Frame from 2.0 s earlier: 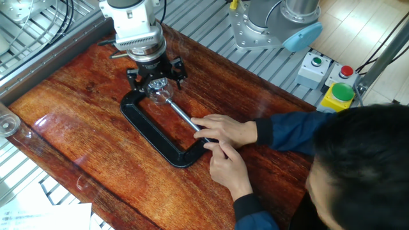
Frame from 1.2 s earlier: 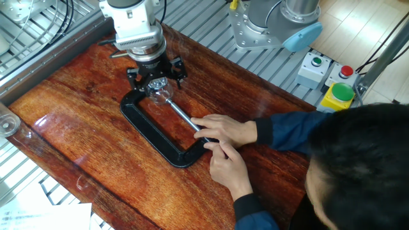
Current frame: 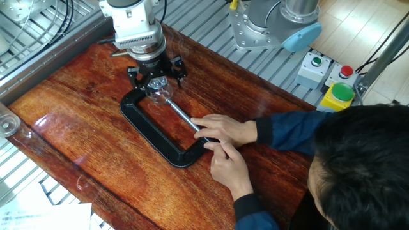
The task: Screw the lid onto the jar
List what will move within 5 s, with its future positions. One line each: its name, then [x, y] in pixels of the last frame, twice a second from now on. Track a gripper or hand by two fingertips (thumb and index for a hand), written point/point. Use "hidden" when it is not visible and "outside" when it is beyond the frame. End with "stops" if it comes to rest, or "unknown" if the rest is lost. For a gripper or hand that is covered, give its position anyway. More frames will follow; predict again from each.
hand on the left: [222, 141]/[204, 146] [222, 141]/[204, 146] [222, 141]/[204, 146] [222, 141]/[204, 146] [222, 141]/[204, 146] [222, 141]/[204, 146] [222, 141]/[204, 146] [222, 140]/[206, 145] [223, 139]/[217, 147] stops
hand on the right: [194, 135]/[191, 119] [194, 135]/[191, 119] [194, 135]/[191, 119] [194, 135]/[191, 119] [194, 135]/[191, 119] [194, 135]/[191, 119] [194, 135]/[191, 119] [188, 131]/[184, 115] [157, 113]/[152, 94] [174, 122]/[170, 109] [199, 134]/[195, 131]
gripper: [180, 86]/[152, 93] [179, 84]/[152, 91] [179, 83]/[152, 90] [177, 83]/[150, 90] [173, 82]/[148, 89] [172, 81]/[147, 87] [171, 80]/[147, 86] [170, 82]/[149, 86] [168, 82]/[150, 86] stops

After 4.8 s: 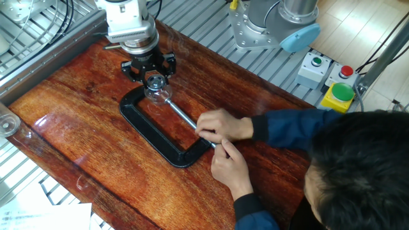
gripper: [167, 83]/[149, 87] [165, 83]/[145, 86] [167, 84]/[140, 88] [168, 84]/[143, 88] [172, 81]/[148, 88] [169, 80]/[147, 88] [166, 80]/[148, 87] [166, 81]/[149, 87] [164, 83]/[148, 87] [162, 83]/[144, 85] [163, 86]/[141, 85]

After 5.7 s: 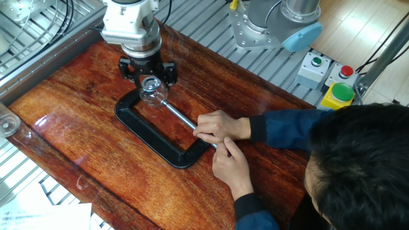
gripper: [167, 89]/[140, 87] [171, 85]/[144, 87] [167, 82]/[141, 90] [166, 79]/[143, 89] [158, 82]/[148, 86] [157, 84]/[151, 85] [157, 85]/[149, 85] [158, 88]/[137, 86] [158, 87]/[133, 84] [163, 88]/[138, 85] [164, 82]/[144, 83]

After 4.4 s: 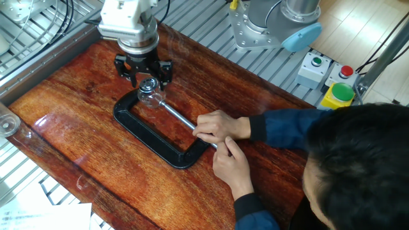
hand on the right: [197, 135]/[193, 133] [197, 135]/[193, 133] [197, 135]/[193, 133] [197, 135]/[193, 133] [187, 128]/[181, 120] [171, 117]/[160, 98] [156, 106]/[146, 88] [152, 97]/[153, 84] [173, 112]/[160, 98] [199, 136]/[191, 132] [199, 136]/[192, 133]
gripper: [162, 88]/[137, 85] [166, 84]/[143, 84] [170, 82]/[151, 83] [176, 82]/[158, 83] [170, 78]/[149, 81] [168, 77]/[144, 88] [166, 77]/[147, 95] [165, 79]/[148, 98] [164, 79]/[148, 98] [160, 79]/[145, 98] [160, 78]/[145, 97]

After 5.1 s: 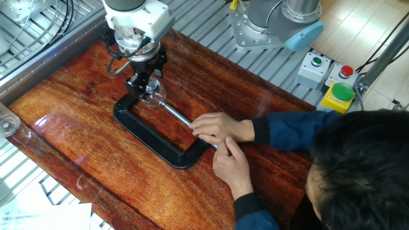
silver metal lid: [151, 85] [151, 85] [151, 85] [152, 85] [152, 85] [152, 85] [152, 85] [151, 83] [148, 81] [146, 84] [143, 90]
gripper: [160, 78]/[145, 97] [160, 78]/[146, 95] [160, 77]/[146, 93] [159, 78]/[146, 92] [159, 80]/[147, 93] [160, 82]/[148, 92] [161, 82]/[147, 90] [163, 85]/[148, 90] [155, 81]/[142, 84] [154, 87]/[139, 85] [155, 93]/[128, 87]

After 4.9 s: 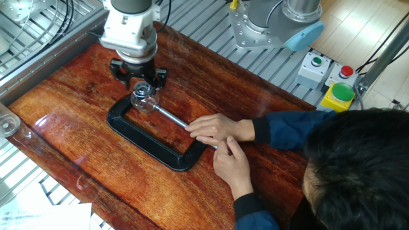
gripper: [155, 92]/[130, 87] [157, 94]/[126, 88] [162, 88]/[132, 94] [158, 80]/[136, 97] [156, 77]/[139, 97] [153, 80]/[139, 97] [151, 83]/[140, 95] [148, 86]/[142, 93] [149, 87]/[143, 91] [152, 87]/[142, 90] [148, 88]/[135, 88]

